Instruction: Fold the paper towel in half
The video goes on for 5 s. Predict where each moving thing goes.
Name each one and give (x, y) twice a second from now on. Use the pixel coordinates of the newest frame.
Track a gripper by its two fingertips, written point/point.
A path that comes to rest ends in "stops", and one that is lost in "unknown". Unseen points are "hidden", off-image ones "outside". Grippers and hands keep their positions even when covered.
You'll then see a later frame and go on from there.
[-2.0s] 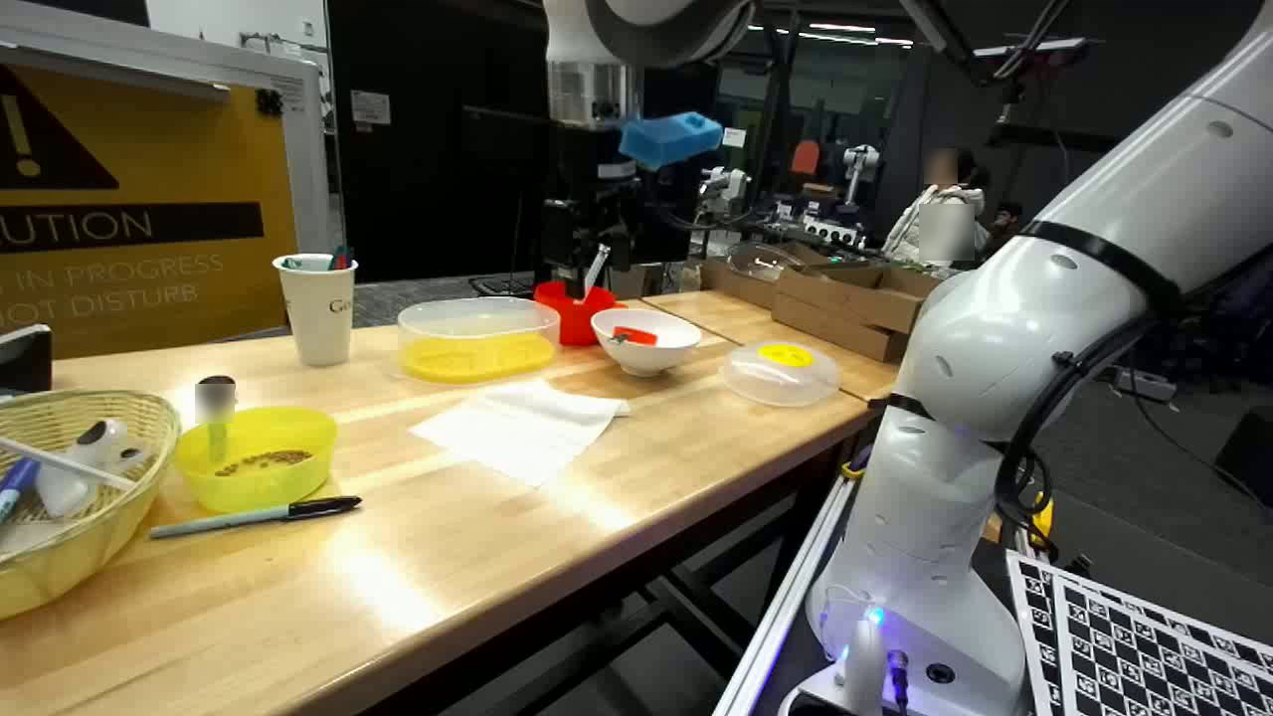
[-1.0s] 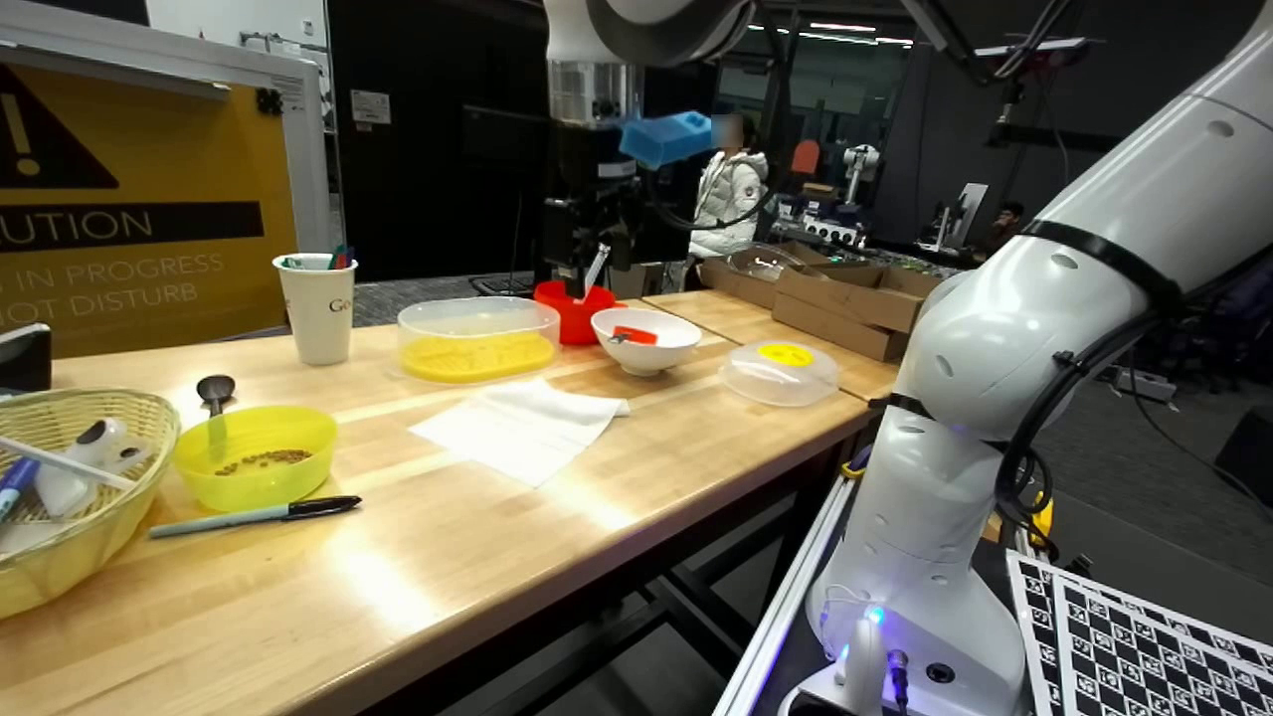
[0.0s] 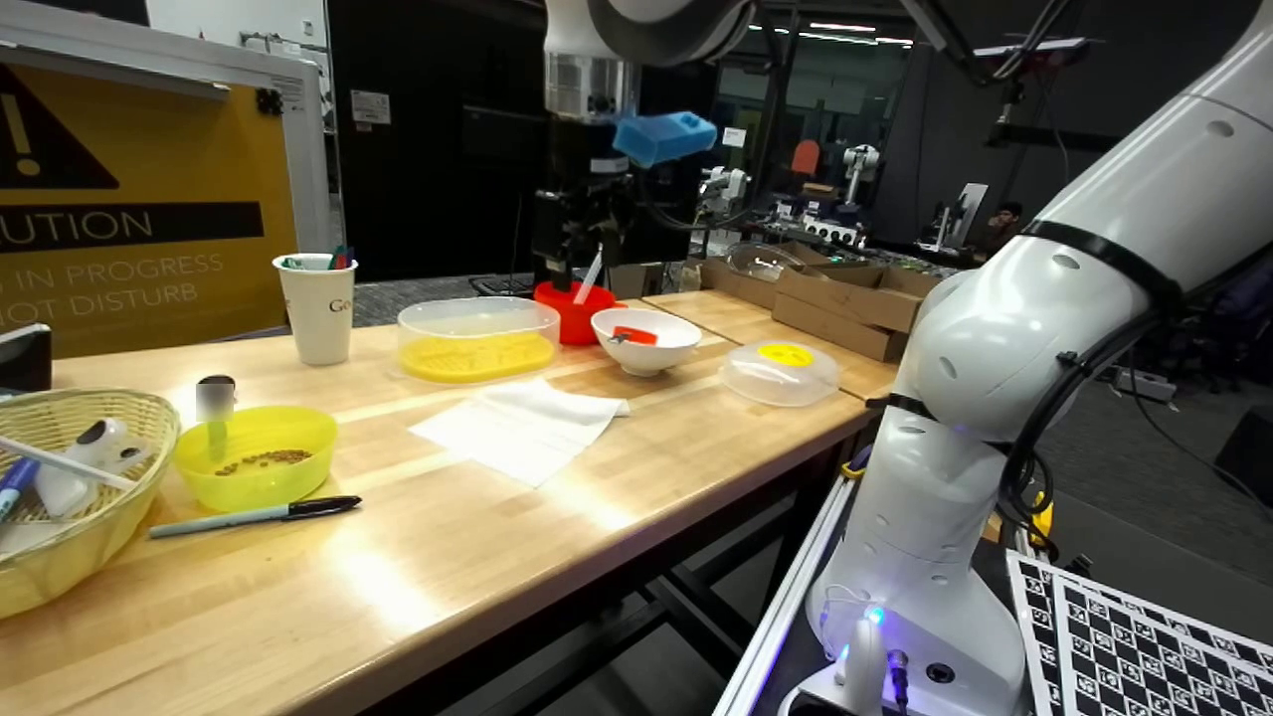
gripper: (607, 267)/(564, 290) (597, 274)/(555, 298) (603, 291)/(563, 316) (602, 331)/(562, 357) (598, 364)/(553, 394) (594, 386)/(548, 426) (587, 402)/(543, 448) (577, 429)/(530, 476) (568, 440)/(514, 483) (559, 428)/(506, 470) (562, 428)/(512, 470)

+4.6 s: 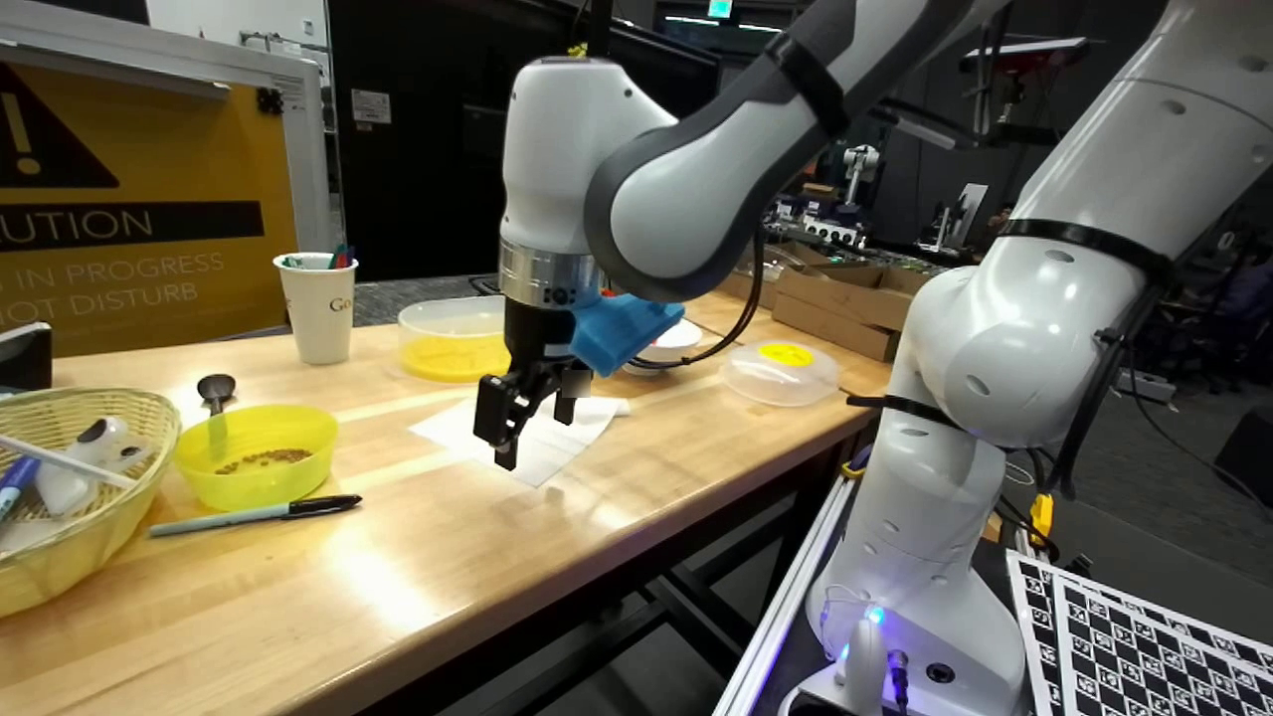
gripper: (559, 424)/(507, 465) (562, 431)/(512, 473) (562, 436)/(511, 478) (564, 449)/(513, 495) (556, 461)/(514, 498) (537, 480)/(526, 489) (534, 482)/(533, 483) (534, 478)/(533, 479) (527, 454)/(524, 456) (549, 439)/(516, 461) (567, 429)/(510, 468)

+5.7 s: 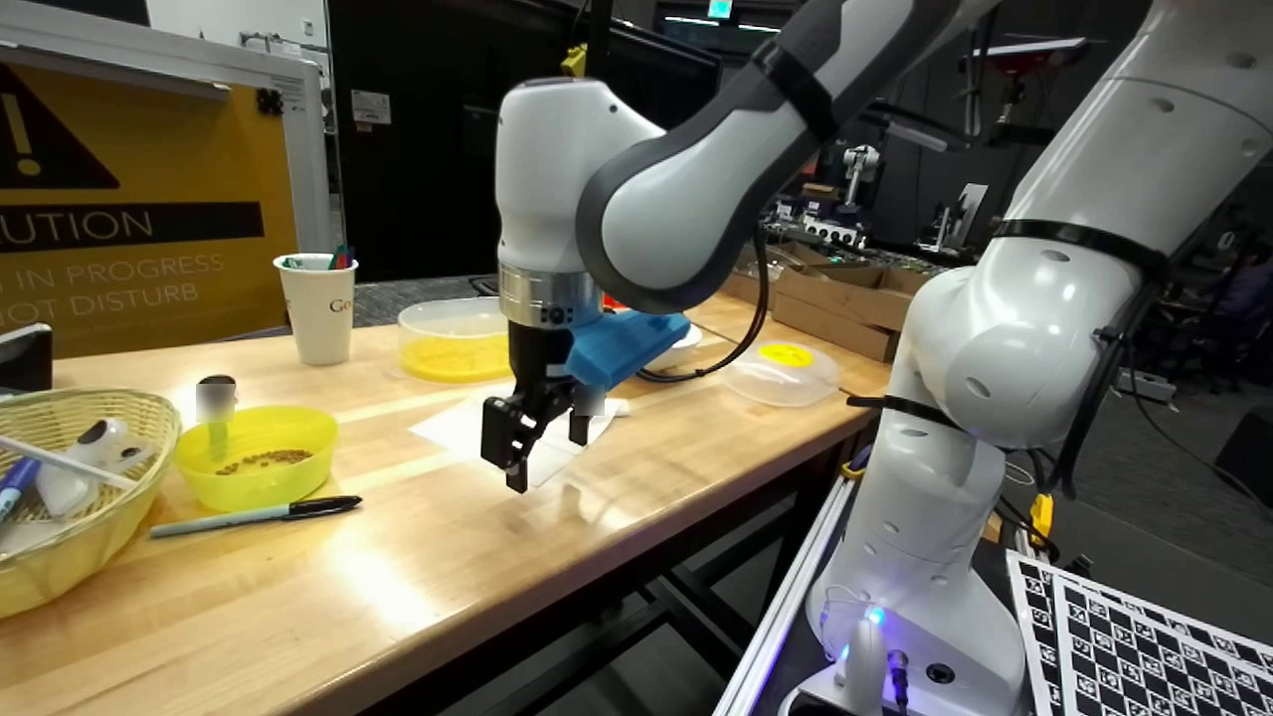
gripper: (574, 443)/(519, 486) (578, 454)/(524, 498) (580, 452)/(526, 495) (576, 450)/(522, 491) (569, 458)/(516, 500) (561, 460)/(507, 501) (556, 462)/(499, 498) (552, 463)/(499, 494) (530, 470)/(510, 480) (520, 476)/(519, 476) (520, 476)/(519, 476)

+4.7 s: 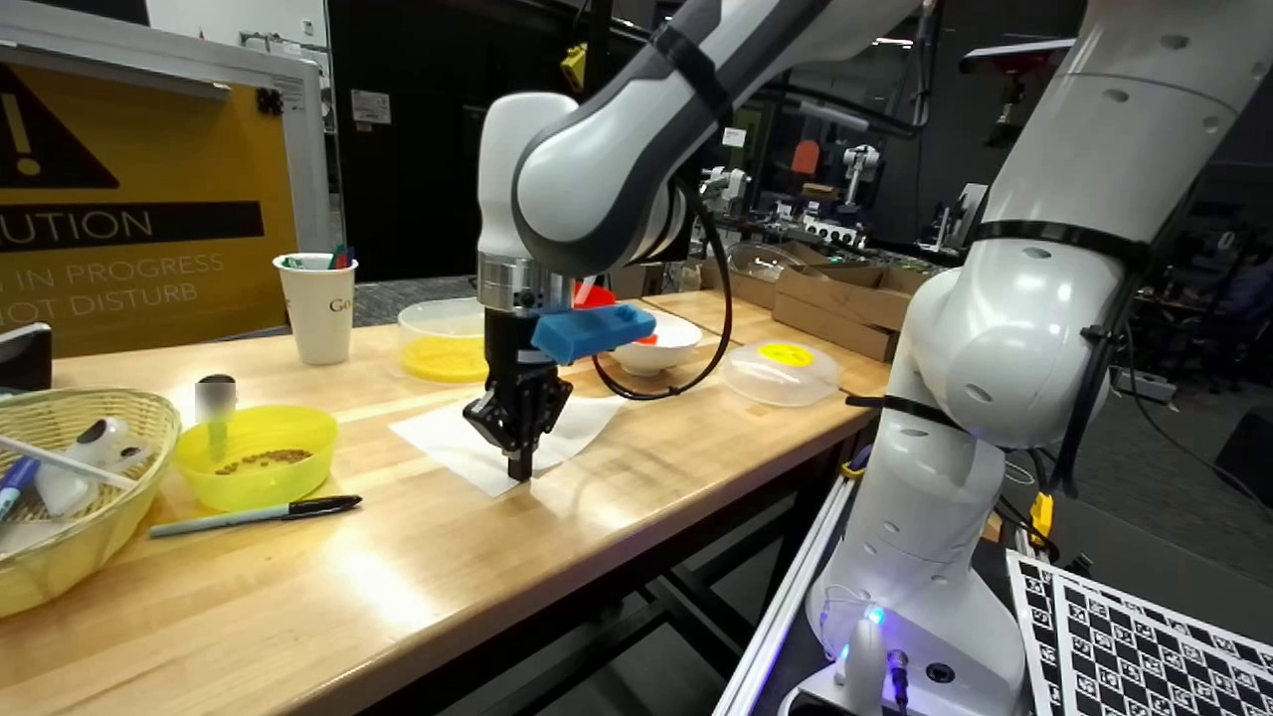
white paper towel: (505, 436) (507, 434) (509, 430) (514, 422) (520, 414) (530, 407) (543, 402) (555, 404) (558, 407) stops
gripper: (520, 476)/(519, 476) (518, 470)/(518, 471) (519, 448)/(517, 449) (518, 431)/(517, 431) (522, 395)/(521, 395) (544, 367)/(543, 367) (578, 364)/(577, 364) (600, 367)/(599, 367) (611, 390)/(610, 390) (619, 428)/(615, 428) (628, 423)/(595, 427)

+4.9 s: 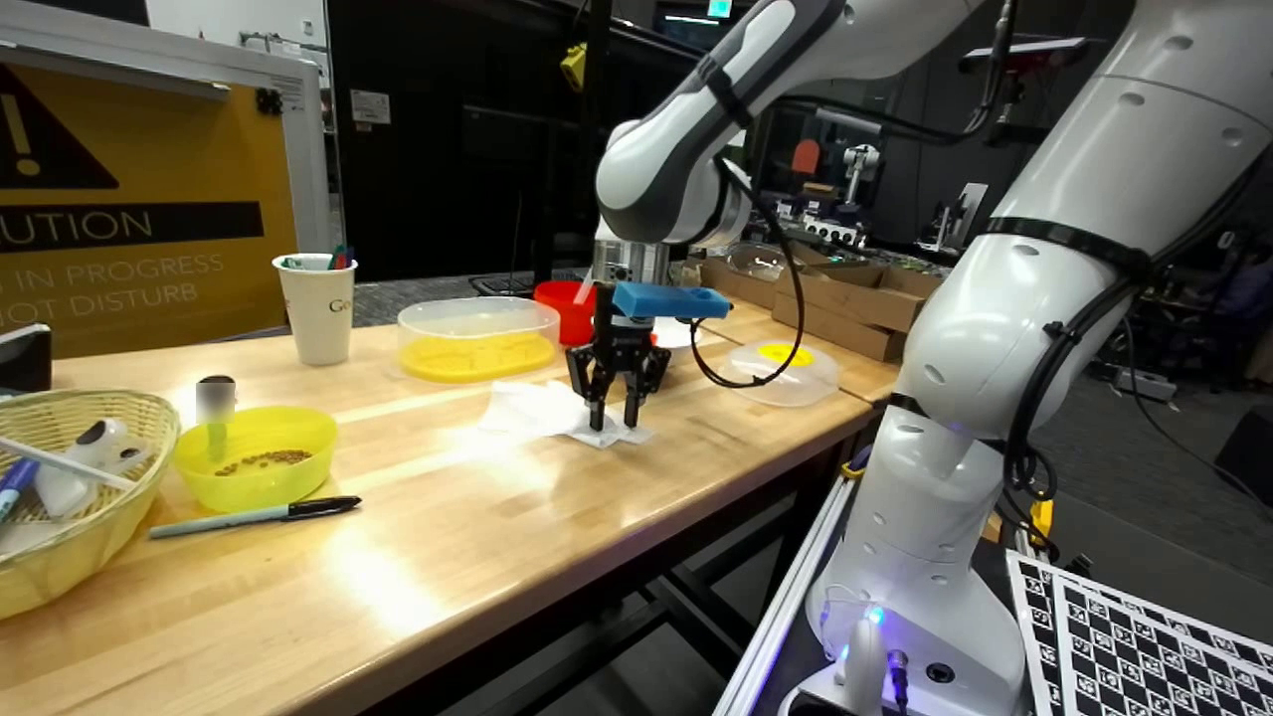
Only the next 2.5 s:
gripper: (627, 425)/(598, 429) (639, 381)/(583, 385) (650, 355)/(593, 360) stops

